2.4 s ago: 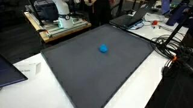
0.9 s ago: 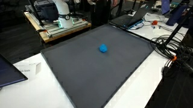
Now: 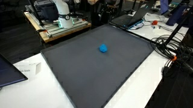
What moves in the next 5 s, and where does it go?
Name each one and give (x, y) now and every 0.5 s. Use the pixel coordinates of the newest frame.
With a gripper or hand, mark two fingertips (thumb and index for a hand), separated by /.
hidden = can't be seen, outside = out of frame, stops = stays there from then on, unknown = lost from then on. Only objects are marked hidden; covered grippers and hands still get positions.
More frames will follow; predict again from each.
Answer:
VR controller with white ring: hidden hidden hidden hidden hidden (116, 4) (115, 5) (114, 7) (112, 9) (108, 10) (103, 9)
operator's hand: outside outside outside outside (115, 2)/(113, 4) (116, 5)/(114, 7) (115, 5)/(113, 8) (113, 6)/(112, 11) (111, 8)/(110, 12) (107, 8)/(107, 14) (103, 8)/(102, 13)
gripper: (101, 20)/(110, 22) (105, 24)/(114, 26) (108, 27)/(117, 30) (111, 29)/(119, 33) (111, 34)/(119, 38) (111, 37)/(117, 42) (113, 39)/(120, 42) (113, 40)/(121, 41) (110, 42)/(119, 41) (108, 43)/(117, 41) (105, 45)/(115, 41)

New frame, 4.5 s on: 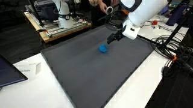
VR controller with white ring: (108, 10) (103, 9) (98, 7) hidden hidden hidden hidden hidden hidden hidden hidden
operator's hand: (107, 8)/(107, 14) (103, 8)/(102, 13) (97, 5)/(96, 11) outside outside outside outside outside outside outside outside
gripper: (108, 43)/(117, 41) (105, 46)/(115, 41) (103, 50)/(113, 44) (99, 56)/(108, 48) (95, 50)/(104, 42) (91, 48)/(100, 40) (90, 47)/(98, 39) (88, 46)/(97, 39) (86, 46)/(95, 39) (86, 42)/(95, 36) (85, 41)/(94, 36)

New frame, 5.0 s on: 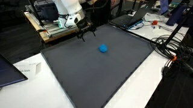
gripper: (85, 41)/(94, 36) (86, 40)/(96, 36) (89, 38)/(99, 35) (90, 37)/(100, 35) (92, 35)/(102, 34) (88, 38)/(97, 37) (89, 39)/(98, 37) (95, 35)/(105, 33) (101, 24)/(110, 25) (105, 12)/(111, 17) (110, 15)/(114, 18)

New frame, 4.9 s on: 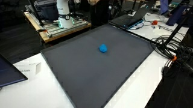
gripper: (109, 13)/(113, 17) (110, 22)/(114, 23) (110, 31)/(114, 28) (106, 36)/(112, 32) (102, 35)/(107, 30) (99, 36)/(103, 30) (98, 40)/(102, 34) (99, 40)/(102, 35) (98, 44)/(101, 37) (100, 47)/(102, 40) (101, 49)/(102, 42)

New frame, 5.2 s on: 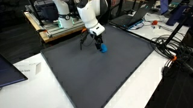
blue lump of modelling clay: (103, 48) (103, 48) (104, 49) (106, 45) (108, 40) (110, 34) (111, 25) (112, 17) (113, 11) (114, 6) (111, 5)
gripper: (101, 50)/(102, 43) (102, 51)/(102, 46) (102, 50)/(102, 48) (103, 47)/(103, 46) (106, 41)/(106, 40) (109, 32)/(109, 32) (110, 24)/(110, 24) (112, 14)/(112, 13) (114, 4)/(115, 3) outside outside

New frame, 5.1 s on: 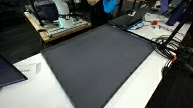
blue lump of modelling clay: (109, 5) (107, 7) (103, 18) (98, 31) (94, 42) stops
gripper: outside outside outside/(112, 2) outside/(112, 2) (100, 7)/(104, 9) (95, 13)/(100, 13) (95, 18)/(100, 17) (97, 22)/(102, 21) (99, 26)/(103, 26) (100, 30)/(104, 30) (102, 34)/(105, 34)

